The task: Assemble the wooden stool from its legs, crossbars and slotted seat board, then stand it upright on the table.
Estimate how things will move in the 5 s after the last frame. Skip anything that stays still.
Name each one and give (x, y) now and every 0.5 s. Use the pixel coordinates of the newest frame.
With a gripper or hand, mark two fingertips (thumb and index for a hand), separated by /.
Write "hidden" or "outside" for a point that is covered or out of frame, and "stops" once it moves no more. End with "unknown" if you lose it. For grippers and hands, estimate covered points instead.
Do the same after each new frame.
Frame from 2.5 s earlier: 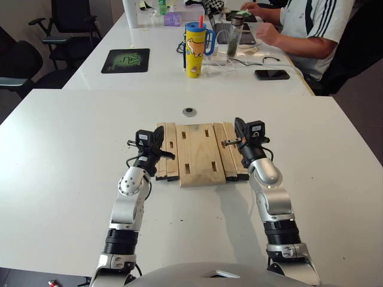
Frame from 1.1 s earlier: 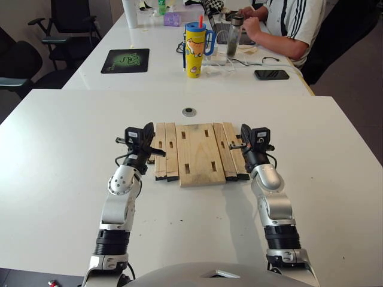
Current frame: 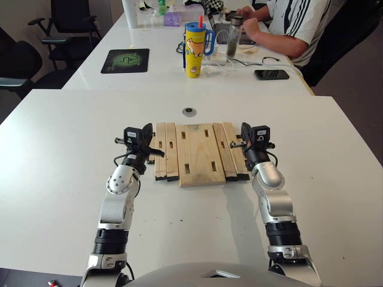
short wooden crossbar: (151, 148) (151, 148) (151, 148) (151, 148) (150, 147) (146, 147) (145, 147) (145, 147) (149, 139) (169, 110) (192, 121)
left gripper: (148, 124)/(151, 123) (144, 132)/(147, 131) (142, 143)/(146, 142) (145, 155)/(149, 155) (144, 159)/(148, 159) (134, 154)/(144, 157) (130, 153)/(145, 156) (135, 153)/(148, 155) (140, 147)/(149, 149) (157, 122)/(167, 125) (179, 130)/(189, 136)
right gripper: (242, 123)/(245, 123) (242, 123)/(245, 123) (243, 123)/(246, 123) (244, 123)/(246, 123) (244, 123)/(247, 123) (244, 124)/(247, 124) (243, 125)/(245, 125) (242, 125)/(244, 125) (232, 122)/(234, 122) (198, 114)/(200, 114) (203, 102)/(206, 104)
hand on the right: (244, 23)/(242, 26) (245, 23)/(244, 25) (243, 25)/(242, 27) (244, 22)/(243, 24) (247, 16)/(245, 19) (249, 12)/(247, 14) (249, 10)/(248, 13) (247, 15)/(245, 18) (243, 23)/(241, 26) (242, 25)/(240, 28) (242, 26)/(240, 28)

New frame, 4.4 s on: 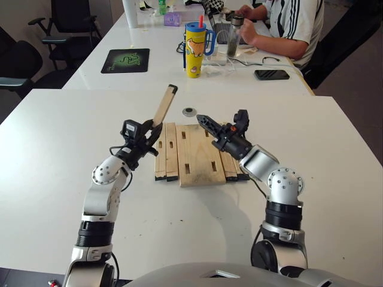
short wooden crossbar: (164, 108) (187, 119) (198, 123) (212, 122) (227, 126) (233, 131) stops
left gripper: (153, 120)/(163, 123) (175, 128)/(185, 134) (184, 132)/(194, 139) (172, 127)/(182, 132) (153, 126)/(159, 127) (142, 129)/(145, 128) (142, 129)/(145, 128) (144, 129)/(147, 128) (146, 129)/(149, 128) (145, 129)/(148, 128) (143, 132)/(146, 131)
right gripper: (197, 116)/(199, 115) (202, 104)/(205, 106) (205, 102)/(211, 102) (218, 103)/(225, 101) (232, 110)/(240, 108) (236, 117)/(243, 115) (230, 120)/(238, 118) (226, 114)/(235, 112) (225, 64)/(235, 63) (224, 92)/(232, 91) (231, 134)/(236, 134)
hand on the right: (242, 25)/(240, 28) (242, 26)/(240, 28) (242, 23)/(241, 25) (244, 20)/(242, 20) (245, 19)/(244, 18) (246, 21)/(245, 20) (246, 21)/(245, 20) (245, 21)/(244, 20) outside (257, 5)/(254, 4) outside

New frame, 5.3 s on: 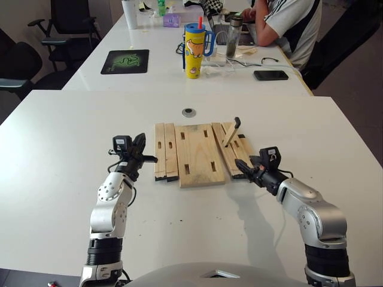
short wooden crossbar: (232, 132) (232, 132) (230, 132) (229, 132) (232, 128) (213, 112) (203, 112) (198, 124) (195, 128) (178, 122) (164, 119)
slotted wooden leg: (227, 151) (227, 151) (227, 151) (227, 151) (226, 144) (199, 122) (186, 119) (181, 129) (179, 134) (166, 133) (152, 132)
left gripper: (141, 134)/(144, 133) (142, 134)/(145, 133) (143, 133)/(146, 133) (145, 133)/(148, 132) (145, 130)/(148, 130) (160, 115)/(164, 114) (164, 109)/(168, 107) (160, 108)/(163, 105) (158, 110)/(161, 106) (143, 110)/(147, 107) (129, 112)/(132, 109)
right gripper: (235, 160)/(238, 160) (227, 167)/(235, 166) (225, 165)/(237, 164) (225, 162)/(239, 159) (224, 156)/(238, 153) (204, 142)/(218, 132) (195, 141)/(208, 128) (193, 149)/(205, 135) (192, 154)/(203, 139) (199, 175)/(206, 157) (197, 178)/(204, 160)

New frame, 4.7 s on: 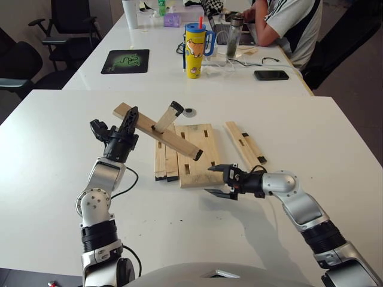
short wooden crossbar: (168, 118) (161, 120) (168, 120) (175, 121) (186, 128) (196, 135) (199, 135) (199, 132) stops
slotted wooden seat board: (199, 154) (200, 142) (200, 142) (200, 142) (199, 143) (197, 144) (196, 142) stops
slotted wooden leg: (157, 132) (148, 133) (152, 130) (156, 127) (163, 128) (170, 129) stops
left gripper: (133, 109)/(137, 106) (126, 113)/(129, 110) (131, 111)/(136, 107) (137, 108)/(142, 104) (149, 102)/(158, 101) (160, 96)/(174, 97) (124, 50)/(143, 52) (121, 94)/(137, 96) (139, 148)/(152, 150) (141, 158)/(157, 160) (143, 160)/(159, 162)
right gripper: (204, 190)/(208, 169) (193, 170)/(201, 154) (192, 170)/(201, 154) (191, 169)/(200, 154) (198, 173)/(207, 157) (204, 176)/(214, 161) (207, 172)/(218, 158) (208, 166)/(221, 153) (208, 162)/(221, 149) (206, 157)/(220, 145) (206, 157)/(220, 145)
hand on the left: (245, 17)/(241, 15) (245, 16)/(241, 14) (247, 13)/(243, 11) (248, 10)/(245, 8) (247, 12)/(243, 11) (245, 14)/(241, 13) stops

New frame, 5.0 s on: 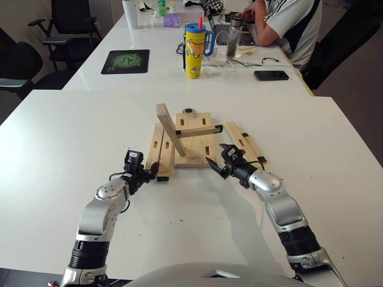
slotted wooden leg: (154, 151) (153, 150) (150, 148) (150, 148) (149, 147) (151, 87) (153, 27) (174, 37) (175, 48) (192, 46) (254, 71)
left gripper: (143, 160)/(159, 162) (141, 160)/(156, 162) (138, 152)/(155, 153) (137, 159)/(153, 161) (138, 156)/(150, 157) (136, 101)/(152, 107) (134, 46)/(155, 56) (153, 52)/(171, 66) (153, 63)/(170, 77) (150, 60)/(168, 74) (129, 65)/(151, 75)
right gripper: (206, 157)/(220, 145) (206, 157)/(220, 144) (206, 157)/(220, 144) (206, 156)/(220, 143) (206, 156)/(220, 143) (193, 85)/(203, 78) (180, 14)/(187, 13) (189, 0)/(200, 0) (197, 0)/(209, 0) (218, 3)/(230, 3) (273, 31)/(285, 31)

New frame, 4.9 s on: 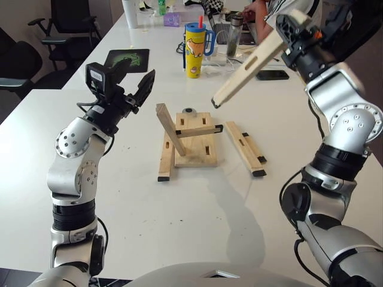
short wooden crossbar: (199, 131) (199, 131) (203, 131) (206, 131) (207, 131) (207, 132) (207, 131) (207, 131) (201, 131) (189, 133) (193, 133)
slotted wooden leg: (259, 59) (237, 120) (236, 121) (236, 123) (235, 125) (233, 126) (234, 124) (234, 122) (229, 123) (217, 127) (223, 126)
slotted wooden leg: (167, 152) (167, 152) (167, 152) (168, 152) (168, 152) (168, 152) (168, 152) (168, 152) (162, 152) (148, 152) (152, 151)
slotted wooden seat board: (195, 140) (195, 140) (196, 140) (198, 140) (198, 141) (199, 142) (198, 141) (198, 140) (195, 140) (187, 141) (189, 141)
slotted wooden leg: (171, 130) (171, 130) (175, 131) (178, 132) (179, 133) (180, 134) (180, 133) (179, 132) (174, 131) (163, 131) (168, 130)
left gripper: (131, 58)/(154, 69) (119, 93)/(138, 96) (132, 94)/(151, 97) (145, 95)/(164, 98) (154, 93)/(174, 98) (163, 91)/(184, 97) (162, 88)/(183, 94) (161, 86)/(182, 91) (159, 86)/(180, 91) (156, 90)/(177, 94) (163, 94)/(183, 100)
right gripper: (279, 16)/(291, 16) (250, 90)/(260, 91) (248, 90)/(259, 91) (245, 90)/(259, 92) (241, 93)/(255, 94) (236, 96)/(251, 97) (258, 59)/(269, 60) (279, 22)/(288, 23) (271, 18)/(277, 19) (218, 65)/(223, 64) (300, 0)/(312, 0)

